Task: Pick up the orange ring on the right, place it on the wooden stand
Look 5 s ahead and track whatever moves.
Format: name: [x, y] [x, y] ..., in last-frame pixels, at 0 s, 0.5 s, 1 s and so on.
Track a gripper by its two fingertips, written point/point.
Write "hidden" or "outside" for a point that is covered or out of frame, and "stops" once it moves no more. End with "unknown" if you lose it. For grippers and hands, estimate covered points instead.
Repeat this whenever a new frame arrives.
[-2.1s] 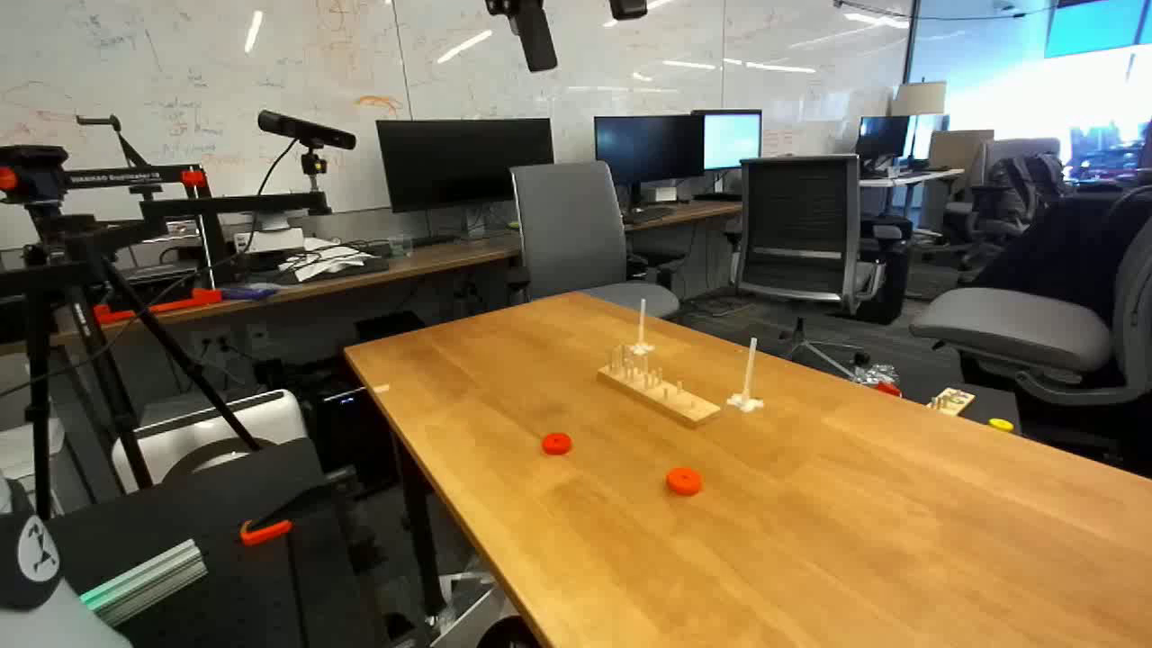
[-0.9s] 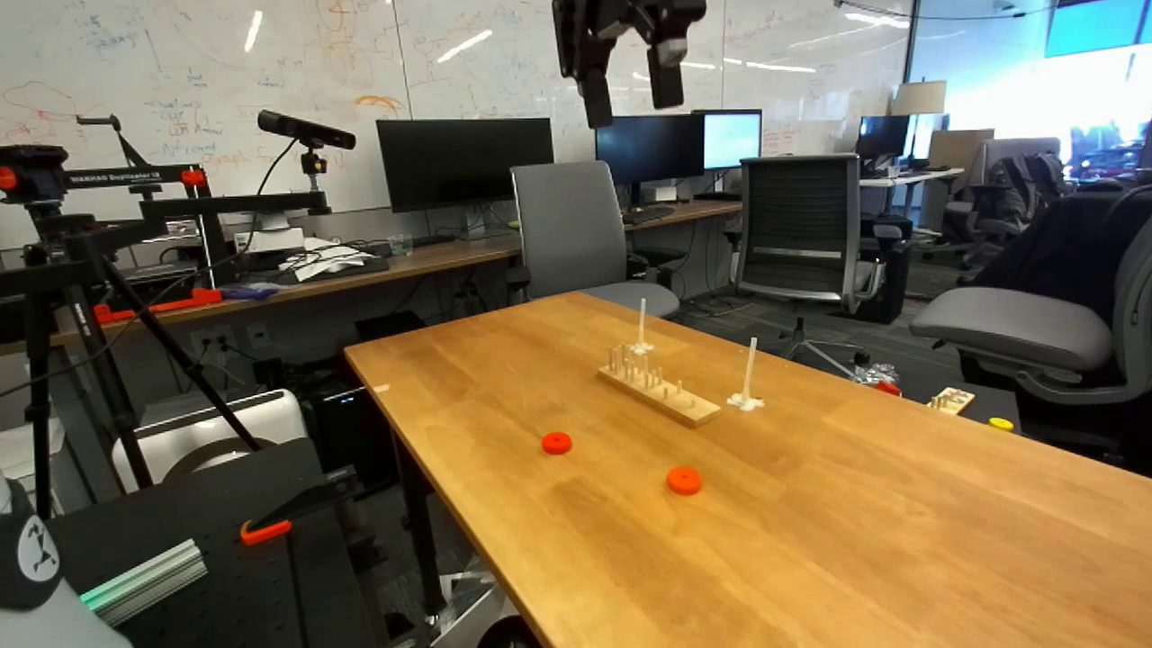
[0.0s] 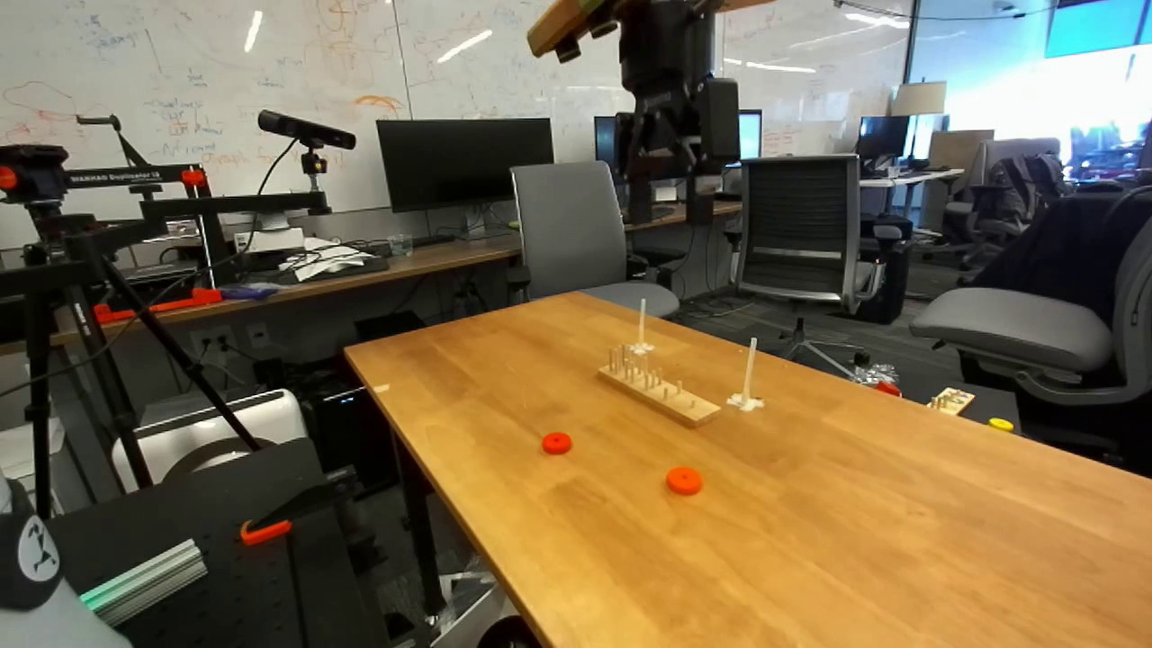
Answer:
orange ring: [684, 481] [684, 481] [684, 481] [684, 481] [684, 481] [685, 481] [686, 482] [687, 482] [694, 486] [700, 488] [677, 434]
gripper: [702, 225]/[646, 224] [727, 308]/[673, 295] [736, 382]/[686, 362] [731, 427]/[682, 404] [723, 458]/[674, 431] [712, 484]/[663, 447] [714, 501]/[662, 459] [711, 512]/[663, 471] [713, 508]/[687, 486] [714, 509]/[688, 486] [695, 456]/[672, 437]

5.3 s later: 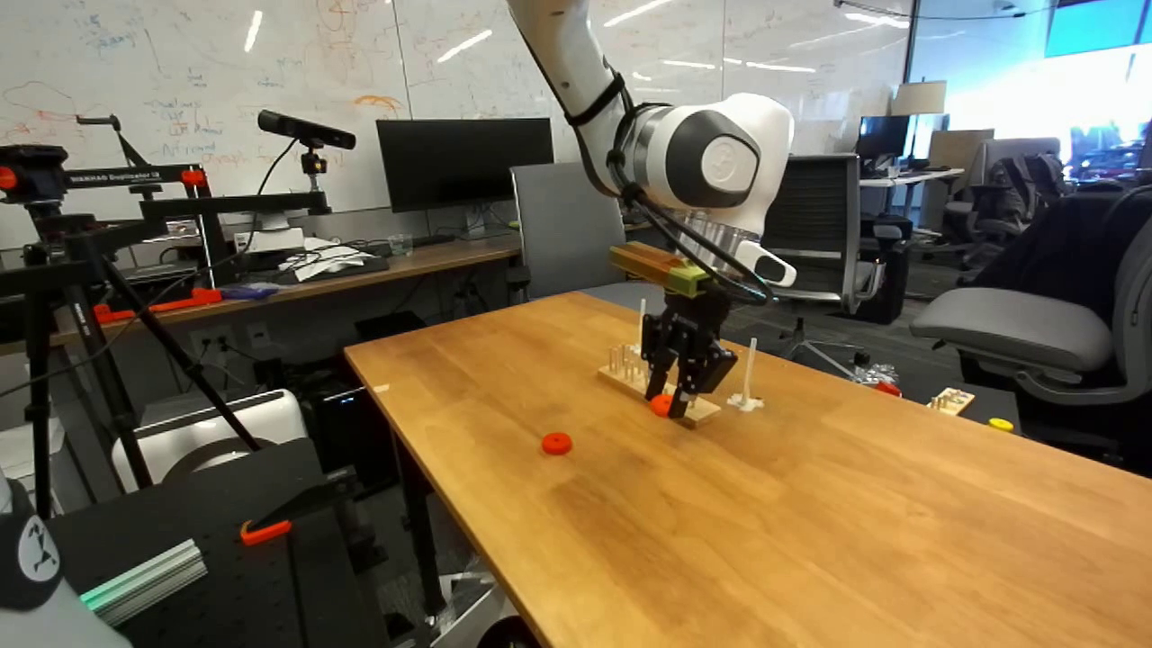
orange ring: [664, 405] [657, 377] [650, 349] [655, 367] [660, 382] [664, 382] [665, 382] [662, 387] [661, 392] stops
gripper: [676, 420]/[655, 405] [663, 371]/[646, 360] [660, 358]/[645, 348] [665, 379]/[651, 369] [668, 390]/[656, 380] [674, 389]/[661, 379] [673, 390]/[660, 381] [671, 392]/[658, 382] [669, 403]/[656, 394] [686, 397]/[660, 379] [708, 363]/[678, 343]

